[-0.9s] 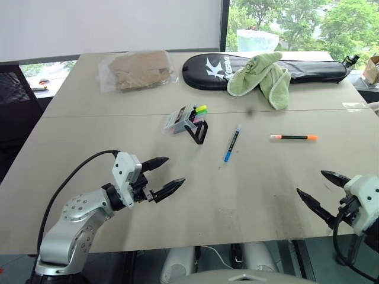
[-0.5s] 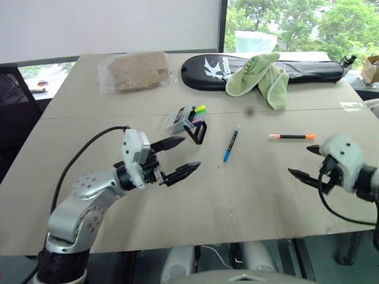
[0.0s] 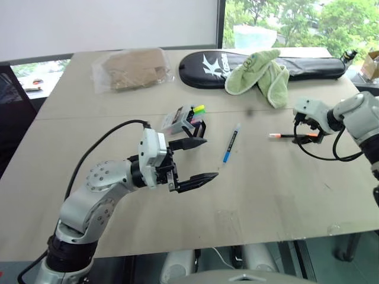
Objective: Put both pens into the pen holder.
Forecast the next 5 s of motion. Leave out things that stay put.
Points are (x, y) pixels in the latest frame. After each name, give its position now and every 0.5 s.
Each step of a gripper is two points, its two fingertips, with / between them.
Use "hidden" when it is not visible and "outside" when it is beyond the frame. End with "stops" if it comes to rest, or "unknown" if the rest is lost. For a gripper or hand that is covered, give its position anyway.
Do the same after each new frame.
orange and black pen: (293, 137) (296, 134) (259, 120) (229, 125) (208, 90) (201, 92) (191, 108) hidden hidden hidden hidden
blue and black pen: (233, 144) (233, 144) (233, 144) (233, 144) (233, 144) (233, 144) (233, 144) (237, 144) (237, 144) (237, 143) (257, 125)
left gripper: (207, 140)/(219, 173) (208, 134)/(223, 163) (218, 125)/(232, 129) (228, 110)/(232, 110) (211, 77)/(215, 78) (207, 81)/(211, 83) (210, 90)/(219, 104) (232, 110)/(251, 123) (232, 127)/(249, 132) (235, 135)/(244, 138) (260, 116)/(264, 119)
right gripper: (299, 122)/(292, 141) (304, 134)/(300, 138) (263, 131)/(262, 134) (242, 141)/(237, 148) (270, 129)/(253, 150) (272, 130)/(252, 157) (268, 131)/(247, 157) (279, 136)/(257, 160) (298, 142)/(272, 165) (308, 156)/(283, 179) (306, 155)/(281, 175)

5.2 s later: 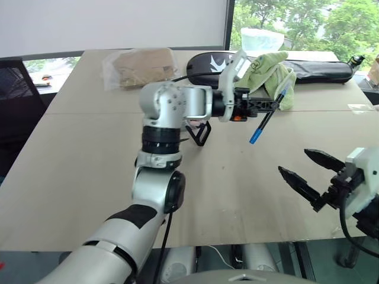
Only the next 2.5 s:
blue and black pen: (270, 113) (214, 70) (216, 89) (214, 110) hidden hidden
left gripper: (277, 103)/(279, 105) (217, 59)/(221, 62) (226, 79)/(228, 82) (220, 106)/(222, 109) (207, 111)/(212, 121) (192, 125)/(200, 143)
right gripper: (304, 149)/(278, 166) (293, 141)/(269, 159) (285, 132)/(262, 153) (287, 128)/(264, 151) (293, 137)/(270, 159) (300, 150)/(278, 170)

